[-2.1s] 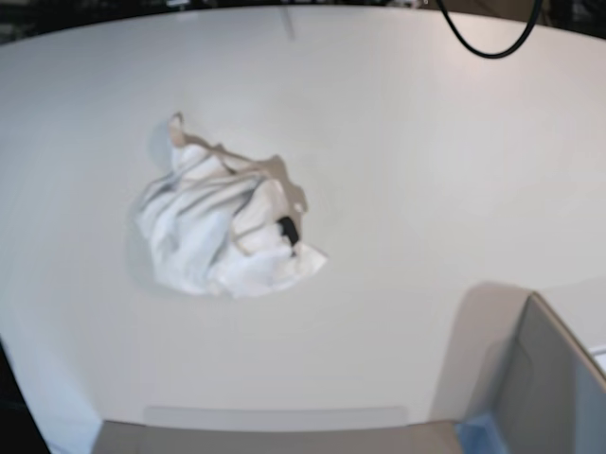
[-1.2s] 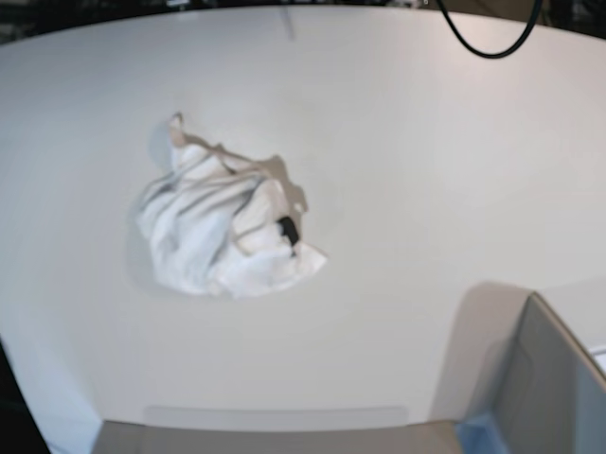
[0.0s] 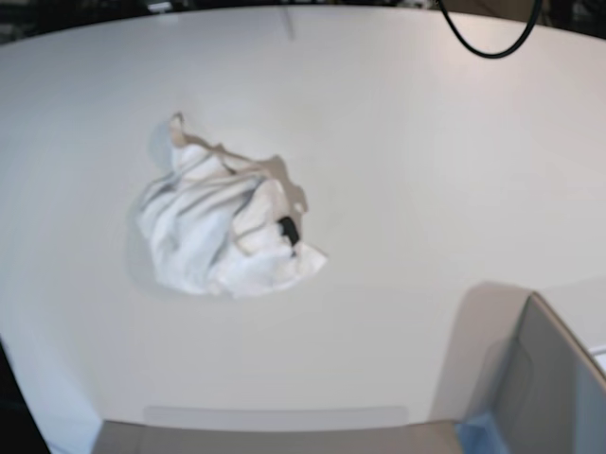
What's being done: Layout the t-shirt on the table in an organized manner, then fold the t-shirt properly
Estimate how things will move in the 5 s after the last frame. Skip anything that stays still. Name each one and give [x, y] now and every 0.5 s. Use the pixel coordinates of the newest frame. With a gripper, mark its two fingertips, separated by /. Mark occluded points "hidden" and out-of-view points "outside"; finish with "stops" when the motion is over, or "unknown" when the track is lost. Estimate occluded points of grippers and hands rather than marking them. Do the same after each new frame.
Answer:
robot's left gripper: [382, 1]/[382, 1] [393, 2]/[393, 2] outside outside outside outside outside outside outside [435, 79]/[434, 79] [437, 119]/[436, 119]
robot's right gripper: [194, 10]/[194, 10] [195, 11]/[194, 11] outside outside outside outside outside outside [198, 34]/[198, 34] [199, 90]/[199, 90] [215, 134]/[214, 134]

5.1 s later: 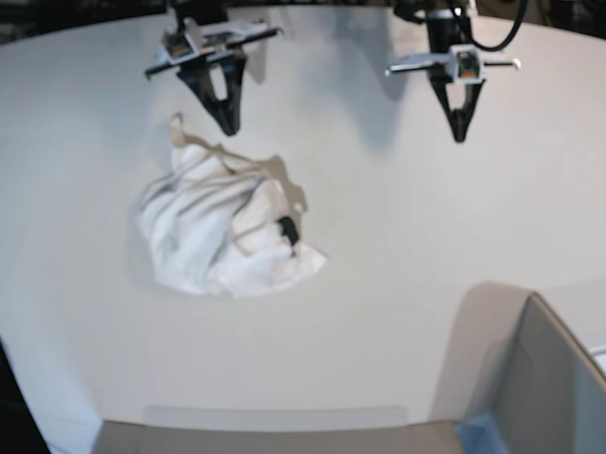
white printed t-shirt: [224, 224] [224, 224] [224, 224] [224, 224] [224, 224] [224, 224] [224, 227] [187, 228] [164, 214] stops
robot's left gripper: [439, 123]/[438, 123] [443, 142]/[442, 142] [443, 155]/[442, 155] [442, 156]/[441, 156] [438, 156]/[437, 156] [438, 156]/[437, 156] [438, 156]/[437, 156] [437, 156]/[436, 156] [325, 155]/[324, 154] [322, 164]/[321, 164] [322, 152]/[321, 152]
robot's right gripper: [224, 133]/[223, 133] [237, 152]/[236, 152] [243, 187]/[242, 187] [253, 197]/[237, 200] [253, 190]/[231, 193] [254, 207]/[230, 210] [250, 232]/[248, 232] [73, 264]/[71, 263] [41, 222]/[40, 222] [49, 226]/[48, 225] [49, 226]/[48, 225]

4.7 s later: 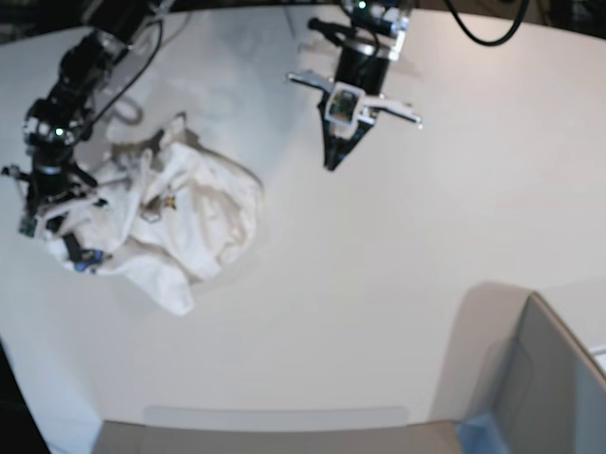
white printed t-shirt: [165, 215] [162, 216] [159, 217] [157, 217] [157, 217] [187, 223] [216, 230] [288, 232] [360, 234] stops
robot's left gripper: [322, 157]/[320, 157] [325, 162]/[312, 157] [267, 170]/[253, 162] [217, 171]/[200, 155] [233, 198]/[213, 185] [231, 194]/[224, 189] [336, 275]/[334, 275] [472, 269]/[470, 269] [450, 258]/[429, 262] [463, 221]/[442, 223] [465, 211]/[444, 213]
robot's right gripper: [49, 226]/[48, 225] [49, 226]/[47, 226] [47, 225]/[30, 217] [20, 171]/[7, 159] [23, 161]/[10, 149] [23, 161]/[10, 149] [33, 173]/[20, 162] [57, 186]/[41, 176] [124, 205]/[104, 202] [274, 208]/[252, 219] [316, 203]/[293, 208]

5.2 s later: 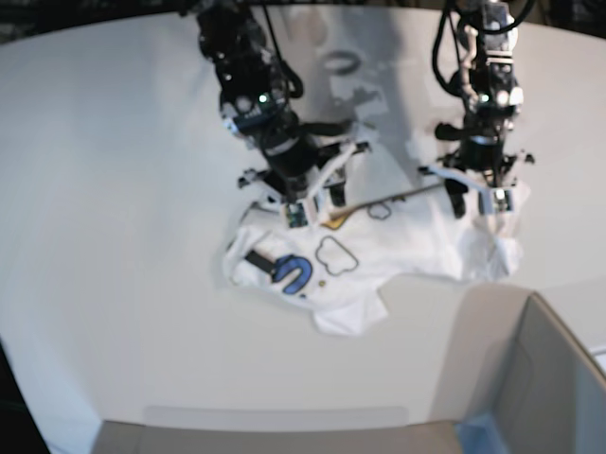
white printed t-shirt: [360, 234] [360, 234] [359, 234] [337, 229] [306, 221] [297, 218] [299, 219] [304, 225] [308, 229] [308, 229] [317, 233]
robot's left gripper: [463, 211]/[442, 212] [463, 211]/[442, 212] [464, 211]/[443, 212] [462, 211]/[441, 212] [461, 211]/[440, 212] [413, 203]/[392, 198] [431, 207]/[402, 195] [400, 216]/[398, 215] [425, 308]/[421, 307] [420, 243]/[398, 228] [409, 232]/[394, 212]
robot's right gripper: [331, 204]/[308, 208] [326, 188]/[304, 188] [316, 174]/[304, 173] [252, 189]/[250, 188] [141, 164]/[140, 163] [144, 163]/[137, 158] [148, 164]/[136, 156] [148, 162]/[136, 155] [147, 160]/[136, 153] [148, 163]/[136, 156] [156, 161]/[144, 154]

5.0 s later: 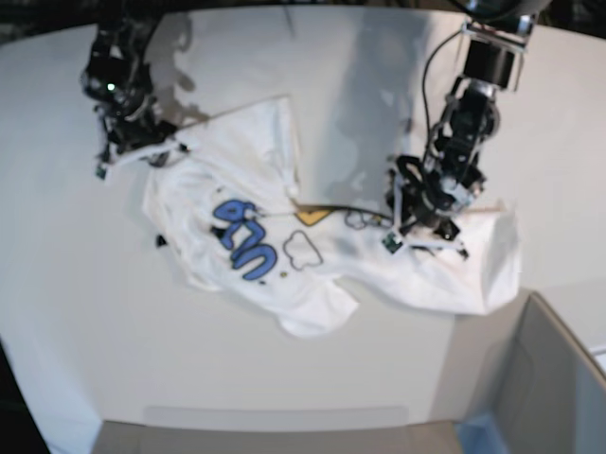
white printed t-shirt: [318, 234] [322, 237] [325, 239] [324, 239] [324, 239] [324, 239] [324, 239] [332, 238] [341, 234] [349, 230] [350, 229]
robot's left gripper: [408, 232]/[393, 213] [393, 228]/[391, 225] [461, 309]/[458, 308] [435, 295]/[426, 290] [443, 243]/[425, 229] [437, 233]/[422, 219] [430, 244]/[417, 232] [472, 282]/[468, 280] [410, 324]/[406, 322] [524, 272]/[496, 270] [522, 205]/[497, 206]
robot's right gripper: [156, 160]/[144, 153] [156, 160]/[144, 153] [156, 160]/[144, 153] [155, 157]/[143, 150] [156, 161]/[145, 154] [155, 160]/[143, 153] [155, 161]/[143, 154] [155, 162]/[143, 155] [155, 160]/[143, 153] [155, 164]/[143, 157] [173, 166]/[160, 159]

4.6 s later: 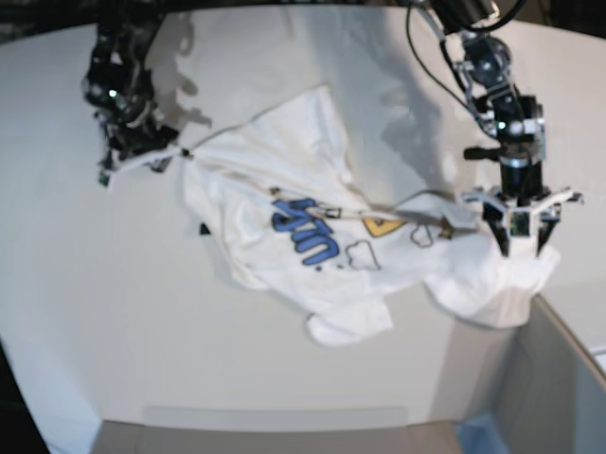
robot's left gripper: [524, 257]/[497, 256] [522, 196]/[499, 199] [492, 206]/[474, 211] [489, 226]/[471, 231] [482, 232]/[476, 234] [519, 251]/[514, 253] [531, 232]/[525, 233] [507, 205]/[489, 210] [514, 211]/[497, 218] [511, 217]/[498, 226] [481, 227]/[472, 237]
robot's right gripper: [158, 167]/[146, 160] [173, 166]/[160, 159] [171, 165]/[158, 159] [170, 165]/[158, 159] [170, 165]/[158, 159] [170, 165]/[158, 159] [171, 168]/[158, 162] [171, 167]/[158, 161] stops

